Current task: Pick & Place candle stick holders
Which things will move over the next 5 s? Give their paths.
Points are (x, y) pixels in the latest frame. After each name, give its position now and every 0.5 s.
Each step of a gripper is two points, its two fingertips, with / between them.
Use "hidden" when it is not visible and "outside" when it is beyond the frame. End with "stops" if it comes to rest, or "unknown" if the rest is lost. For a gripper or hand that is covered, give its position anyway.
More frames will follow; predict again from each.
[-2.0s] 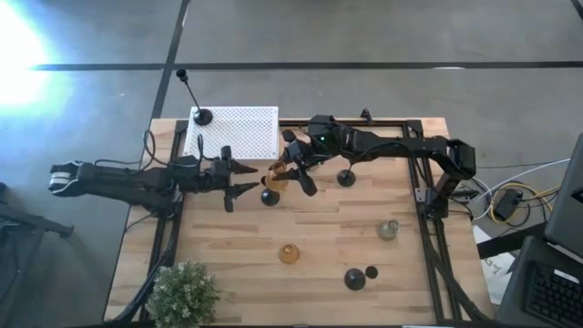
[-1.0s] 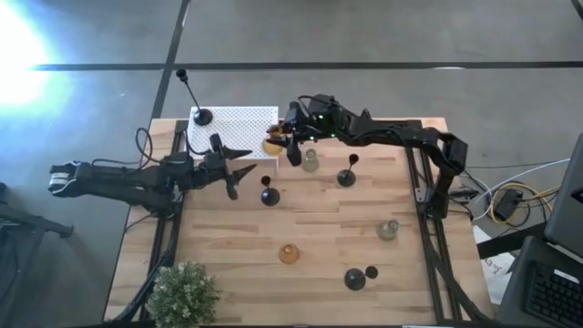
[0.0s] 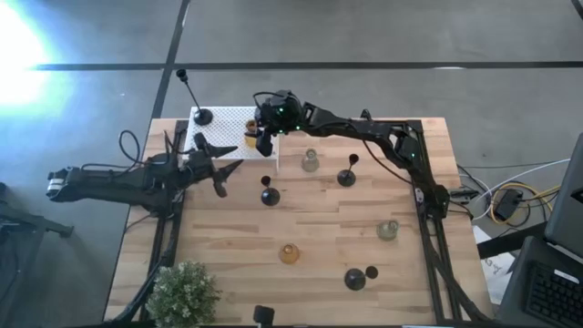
robot's left gripper: (237, 147)/(242, 159) (237, 147)/(242, 159) (237, 148)/(242, 159) (237, 149)/(243, 160) (239, 152)/(244, 163) (241, 150)/(247, 161) (241, 136)/(250, 144) (246, 128)/(257, 138) (251, 123)/(264, 132) (254, 125)/(261, 129) (245, 126)/(251, 129)
robot's right gripper: (246, 132)/(247, 127) (248, 129)/(250, 124) (247, 132)/(252, 123) (250, 130)/(255, 121) (268, 134)/(270, 122) (313, 168)/(312, 166) (336, 170)/(336, 170) (344, 171)/(344, 170) stops

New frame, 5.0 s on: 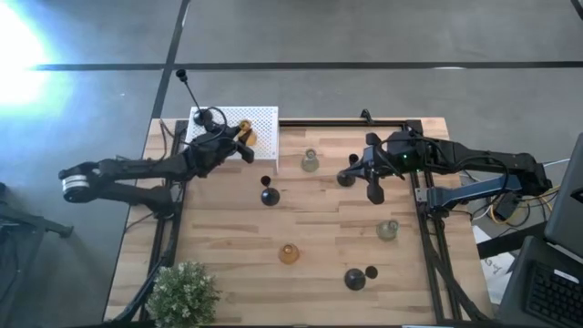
amber glass candle holder: (247, 134) (230, 140) (211, 141) (215, 135) (218, 129) (225, 122) (225, 117) stops
robot's left gripper: (245, 126)/(251, 129) (227, 131)/(232, 135) (207, 132)/(214, 135) (204, 128)/(210, 131) (213, 121)/(219, 124) (224, 114)/(230, 117) (221, 108)/(227, 110) (220, 107)/(226, 109) (219, 107)/(225, 108) (217, 106)/(230, 109) (219, 106)/(233, 110)
robot's right gripper: (345, 173)/(345, 172) (346, 175)/(346, 174) (345, 174)/(345, 173) (342, 169)/(342, 169) (336, 169)/(336, 168) stops

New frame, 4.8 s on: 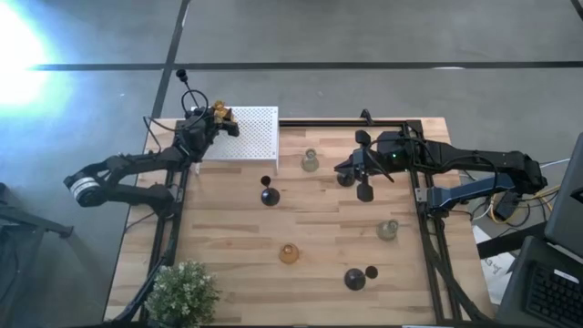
robot's left gripper: (217, 106)/(231, 110) (219, 107)/(233, 111) (214, 116)/(228, 121) (234, 143)/(241, 154) (246, 166)/(248, 181) (254, 198)/(246, 215) (256, 197)/(248, 214) (255, 193)/(248, 211) stops
robot's right gripper: (334, 170)/(334, 169) (334, 170)/(334, 169) (334, 170)/(334, 169) (334, 162)/(334, 161) (335, 161)/(335, 159) (354, 205)/(352, 194) (379, 241)/(378, 230) (376, 267)/(376, 256) (363, 280)/(362, 269) (365, 280)/(365, 269) (372, 283)/(373, 272)

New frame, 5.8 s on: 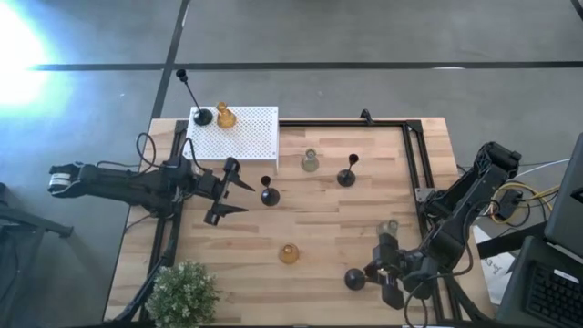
tall black candlestick holder: (361, 277) (354, 263) (335, 234) (311, 215) (299, 210) (297, 206) (295, 205) (296, 202) (291, 167) (282, 125) (274, 98)
robot's left gripper: (255, 190)/(249, 209) (255, 190)/(249, 209) (257, 183)/(253, 202) (280, 181)/(276, 200) (300, 190)/(293, 209) (303, 196)/(294, 214) (301, 199)/(299, 203) (302, 196)/(301, 198) (303, 170)/(303, 172) (277, 99)/(278, 100) (274, 81)/(275, 82)
robot's right gripper: (364, 280)/(364, 272) (357, 264)/(357, 264) (343, 226)/(343, 226) (312, 210)/(312, 210) (298, 208)/(298, 208) (296, 199)/(296, 199) (296, 198)/(296, 198) (295, 194)/(294, 191) (321, 182)/(320, 169) (341, 168)/(344, 156) (348, 173)/(351, 162)

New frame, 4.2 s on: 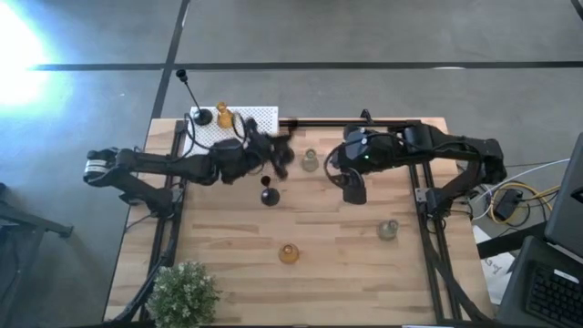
tall black candlestick holder: (287, 146) (278, 112) (272, 97) (266, 95) stops
robot's left gripper: (292, 134)/(293, 135) (271, 90)/(272, 90) (271, 78)/(272, 78) (264, 82)/(265, 82) (256, 85)/(257, 85) (261, 86)/(262, 86) (262, 86)/(264, 87) (259, 87)/(265, 88) (245, 88)/(257, 92) (242, 107)/(252, 114) (251, 169)/(254, 182)
robot's right gripper: (331, 178)/(331, 164) (344, 169)/(347, 158) (349, 175)/(352, 164) (350, 177)/(353, 166) (350, 177)/(353, 167) (349, 176)/(352, 166) (349, 176)/(352, 166) (349, 176)/(352, 166) (349, 176)/(352, 166) (349, 177)/(351, 167) (349, 181)/(350, 173)

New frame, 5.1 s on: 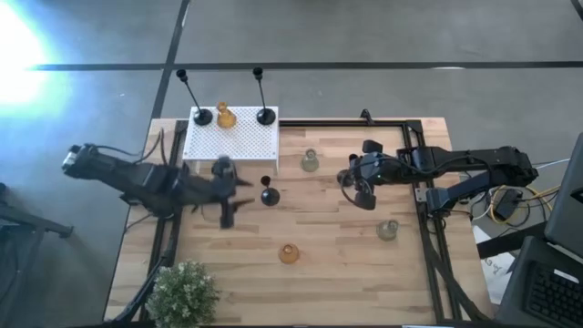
amber glass candle holder: (289, 253) (289, 253) (289, 253) (289, 253) (289, 253) (289, 252) (290, 249) (288, 244) (274, 215) (250, 149) (249, 126)
robot's left gripper: (253, 184)/(254, 198) (262, 220)/(261, 234) (269, 235)/(267, 248) (277, 235)/(276, 253) (289, 240)/(285, 259) (294, 243)/(290, 261) (298, 241)/(294, 258) (298, 243)/(297, 250) (288, 217)/(288, 225) (245, 132)/(252, 136) (246, 114)/(253, 117)
robot's right gripper: (347, 180)/(348, 172) (344, 180)/(345, 171) (344, 180)/(345, 171) (343, 180)/(345, 170) (337, 176)/(338, 167) (339, 167)/(341, 159) (368, 161)/(371, 153) (383, 158)/(385, 150) stops

